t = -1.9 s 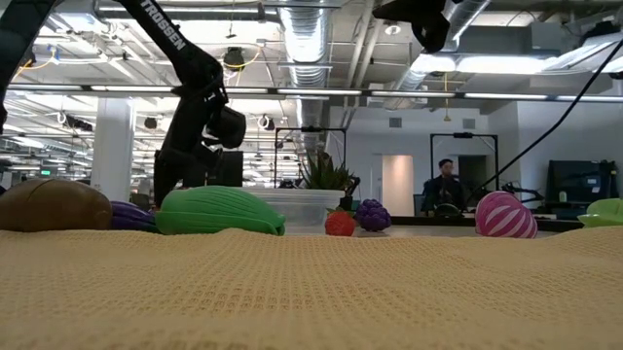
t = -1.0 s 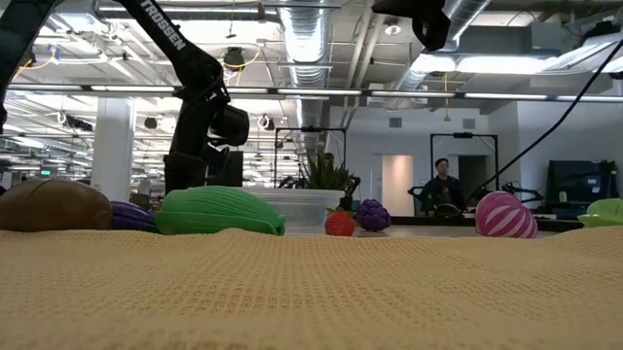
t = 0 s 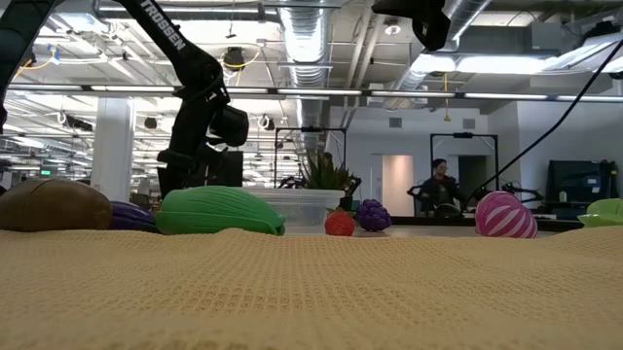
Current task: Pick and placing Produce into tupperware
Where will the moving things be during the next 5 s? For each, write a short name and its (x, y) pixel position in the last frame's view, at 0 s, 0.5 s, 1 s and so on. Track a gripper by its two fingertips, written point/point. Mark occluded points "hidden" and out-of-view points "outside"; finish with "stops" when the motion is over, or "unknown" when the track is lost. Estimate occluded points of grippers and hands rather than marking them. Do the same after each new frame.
red toy strawberry: hidden hidden hidden hidden hidden hidden hidden (231, 151) (244, 139) (261, 139) (268, 141)
robot's left gripper: (169, 206)/(165, 208) (158, 214)/(153, 215) (153, 220)/(150, 223) (162, 218)/(160, 220) (163, 218)/(162, 220) (160, 218)/(159, 219) (174, 202)/(176, 200) (225, 162)/(228, 154) (246, 144)/(246, 134) (265, 145)/(264, 140) (267, 146)/(267, 142)
robot's right gripper: outside/(373, 9) outside/(373, 9) outside/(371, 8) outside/(372, 8) outside/(372, 8) outside/(372, 8) outside/(371, 8) outside/(373, 3) outside/(376, 4) outside outside

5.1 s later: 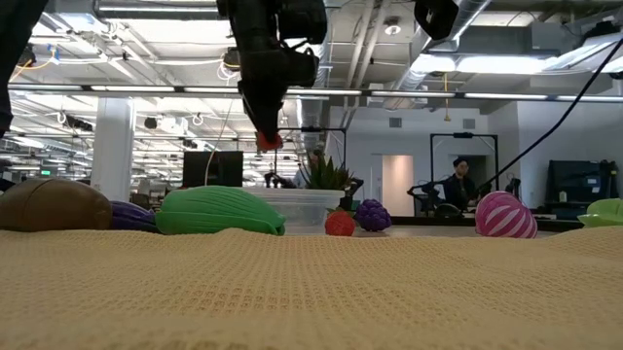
red toy strawberry: (269, 141) (255, 183) hidden hidden hidden hidden hidden hidden hidden hidden hidden
robot's left gripper: (269, 148)/(270, 145) (253, 187)/(253, 186) (254, 185)/(253, 184) (220, 173)/(216, 172) (226, 150)/(223, 149) (210, 153)/(208, 150) (201, 111)/(203, 106) (173, 35)/(179, 21) outside outside outside
robot's right gripper: outside outside outside outside outside (422, 50)/(424, 71) (497, 96)/(490, 109) (498, 107)/(482, 116) (501, 144)/(476, 150) (488, 141)/(470, 152) (502, 140)/(478, 155)

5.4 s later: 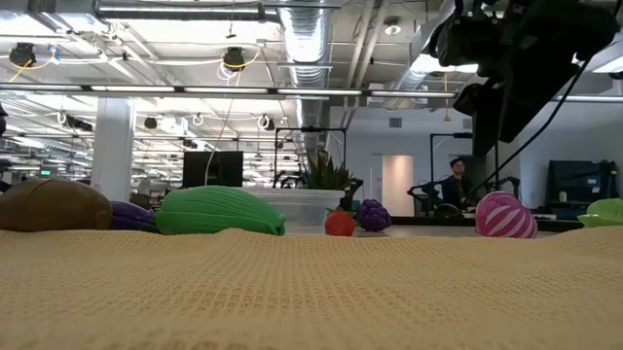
robot's left gripper: outside outside (192, 1)/outside outside outside outside stops
robot's right gripper: (503, 141)/(478, 156) (502, 141)/(478, 156) (493, 147)/(468, 159) (507, 189)/(480, 194) (509, 186)/(484, 194) (512, 184)/(483, 195) (505, 184)/(477, 194) (508, 191)/(481, 200) (502, 199)/(480, 207) (501, 205)/(479, 212) (516, 239)/(492, 239)

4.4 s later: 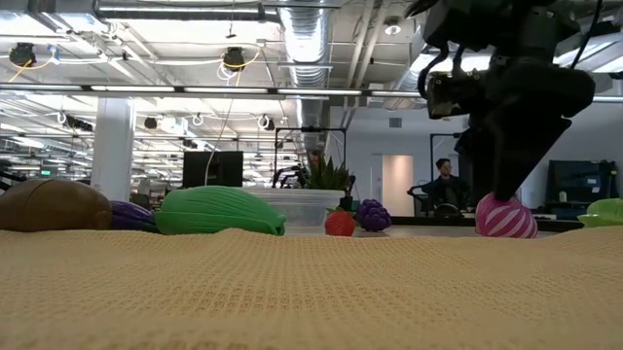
pink striped toy onion: (505, 217) (505, 217) (505, 217) (505, 217) (506, 217) (513, 218) (519, 218) (523, 219) (512, 201) (469, 140) (421, 79)
robot's right gripper: (499, 200)/(477, 209) (515, 236)/(491, 237) (524, 241)/(501, 240) (521, 241)/(501, 240) (521, 241)/(502, 241) (521, 240)/(502, 240) (514, 228)/(496, 229) (520, 229)/(504, 229) (511, 212)/(497, 216) (456, 137)/(453, 152) (400, 49)/(401, 76)

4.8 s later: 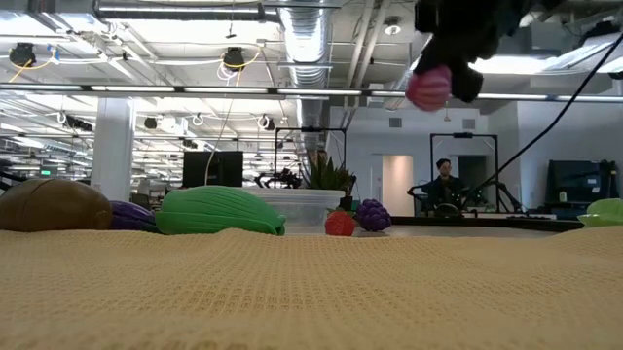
pink striped toy onion: (429, 87) (409, 65) (390, 43) (361, 50) (320, 98) (314, 137) (314, 157) (315, 160) (315, 161) (316, 163) (316, 172)
robot's right gripper: (414, 74)/(414, 99) (396, 39)/(397, 68) (379, 24)/(380, 53) (352, 32)/(357, 59) (307, 87)/(317, 109) (299, 140)/(312, 158) (300, 145)/(313, 162) (301, 148)/(315, 164) (301, 148)/(315, 163) (303, 149)/(318, 164) (300, 164)/(317, 177)

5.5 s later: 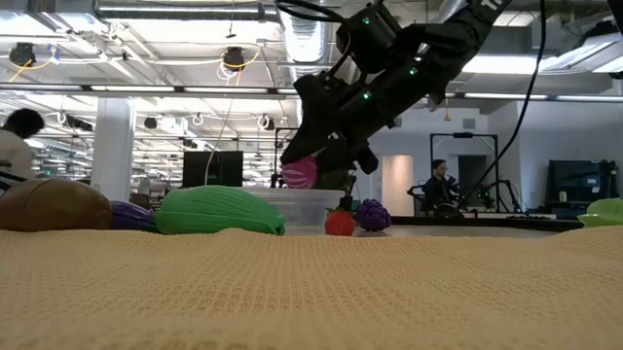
pink striped toy onion: (299, 172) (299, 173) (300, 174) (300, 175) (297, 184) (284, 211) stops
robot's right gripper: (284, 161)/(301, 174) (285, 164)/(302, 178) (283, 162)/(300, 177) (283, 163)/(300, 178) (286, 167)/(303, 182) (286, 166)/(303, 181) (281, 148)/(296, 164) (309, 136)/(320, 153) (392, 170)/(406, 179) (414, 138)/(422, 148) (446, 56)/(450, 70)

